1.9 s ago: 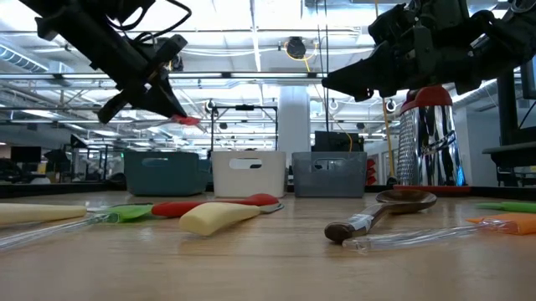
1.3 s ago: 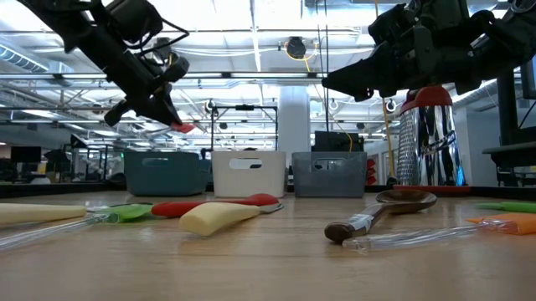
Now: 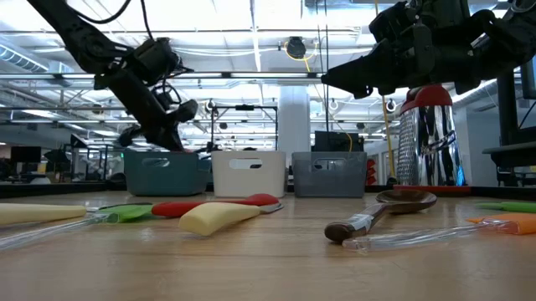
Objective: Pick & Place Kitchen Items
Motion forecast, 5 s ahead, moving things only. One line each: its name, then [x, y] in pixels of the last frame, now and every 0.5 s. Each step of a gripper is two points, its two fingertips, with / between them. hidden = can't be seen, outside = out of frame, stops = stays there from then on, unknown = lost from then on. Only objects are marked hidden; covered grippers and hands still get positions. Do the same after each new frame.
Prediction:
teal plastic basket: [167, 173] [158, 171] [149, 169] [146, 170] stops
robot's left gripper: [184, 152]/[184, 152] [167, 164]/[168, 164] [155, 175]/[158, 174] [158, 180]/[161, 179] [155, 180]/[165, 179] [171, 167]/[183, 163] [187, 132]/[197, 125] [183, 125]/[193, 111] [162, 108]/[167, 89] [160, 109]/[161, 90] [176, 108]/[180, 95]

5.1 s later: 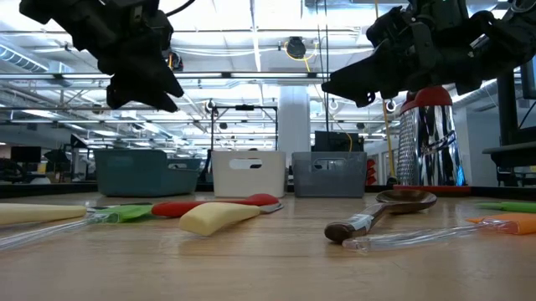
robot's left gripper: [178, 107]/[182, 93] [177, 131]/[171, 109] [177, 171]/[163, 142] [157, 197]/[139, 167] [151, 207]/[129, 179] [131, 219]/[105, 190] [132, 214]/[127, 208] [129, 206]/[125, 199] [125, 216]/[112, 184] [121, 218]/[106, 184] [110, 220]/[95, 184]

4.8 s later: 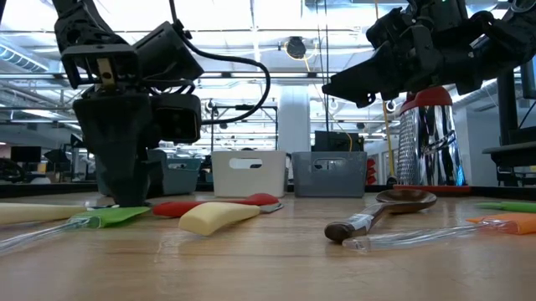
green spatula with clear handle: [70, 224] [64, 227] [62, 228] [59, 229] [58, 229] [58, 229] [58, 229] [57, 227] [54, 230] [79, 188] [103, 146]
robot's left gripper: [118, 218]/[105, 184] [97, 216]/[78, 186] [104, 209]/[95, 194] [105, 199]/[104, 198] [147, 189]/[141, 180] [156, 189]/[106, 200] [143, 168]/[81, 178] [135, 197]/[66, 215] [124, 193]/[51, 217] [130, 203]/[55, 231] [113, 247]/[66, 260]
robot's right gripper: [332, 79]/[324, 88] [332, 79]/[324, 88] [332, 79]/[324, 88] [332, 79]/[324, 88] [336, 67]/[326, 77] [338, 61]/[327, 72] [338, 62]/[327, 73] [339, 65]/[328, 78] [339, 67]/[328, 79] stops

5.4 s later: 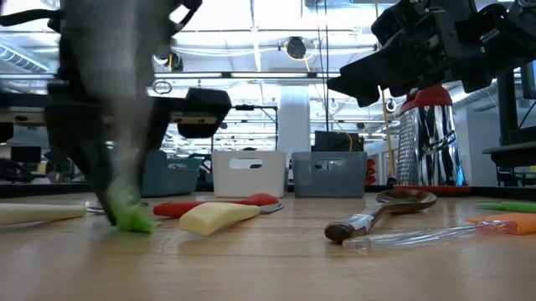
green spatula with clear handle: [122, 113] [245, 108] [235, 82] [201, 109] [184, 142] [179, 139] [173, 133] [153, 145] hidden hidden hidden
robot's left gripper: [127, 245]/[124, 246] [185, 190]/[184, 190] [193, 104]/[192, 104] [179, 115]/[179, 115] [167, 132]/[167, 132] [164, 137]/[163, 137] [169, 116]/[168, 116] [155, 137]/[153, 136] [159, 162]/[157, 162] [169, 175]/[166, 175] [176, 173]/[165, 173]

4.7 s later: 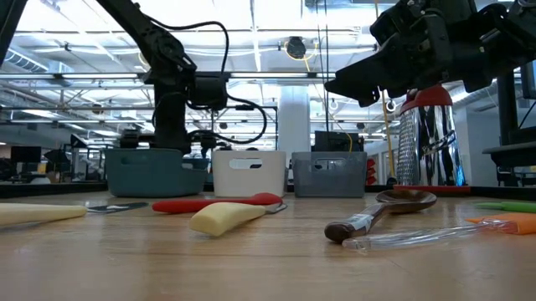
green silicone utensil with clear handle: [514, 207] [514, 207] [514, 207] [514, 207] [514, 207] [514, 207] [516, 206] [518, 203] [463, 178] [408, 152] [371, 139]
robot's left gripper: [173, 174]/[168, 174] [177, 169]/[165, 170] [192, 139]/[181, 143] [221, 88]/[221, 93] [226, 87]/[228, 89] [227, 87]/[229, 89] [227, 87]/[229, 89] [227, 87]/[229, 89] [234, 85]/[236, 84] [241, 76]/[242, 73] [290, 75]/[293, 70]
robot's right gripper: [336, 75]/[327, 85] [340, 69]/[330, 82] [381, 112]/[370, 127] [429, 132]/[421, 142] [481, 170]/[484, 173] [495, 197]/[501, 194] [511, 212]/[514, 208] [510, 210]/[511, 209] [440, 158]/[440, 158] [378, 106]/[379, 106] [351, 94]/[352, 94]

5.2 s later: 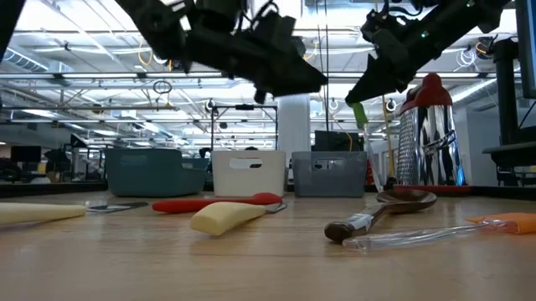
green silicone utensil with clear handle: [367, 142] [340, 134] [329, 124] [320, 113] [318, 112] [312, 107] [293, 95] [263, 85] [228, 93] [196, 112] [173, 136]
robot's left gripper: [321, 86]/[326, 79] [327, 115]/[334, 109] [322, 115]/[335, 106] [320, 112]/[329, 107] [326, 110]/[327, 109] [324, 109]/[325, 109] [298, 99]/[298, 99] [269, 89]/[269, 88] [236, 94]/[236, 94] [199, 120]/[200, 120] [173, 147]/[173, 147]
robot's right gripper: [350, 98]/[351, 98] [334, 87]/[335, 88] [328, 76]/[328, 77] [324, 65]/[325, 66] [324, 65]/[326, 67] [322, 67]/[329, 73] [328, 81]/[335, 87] stops

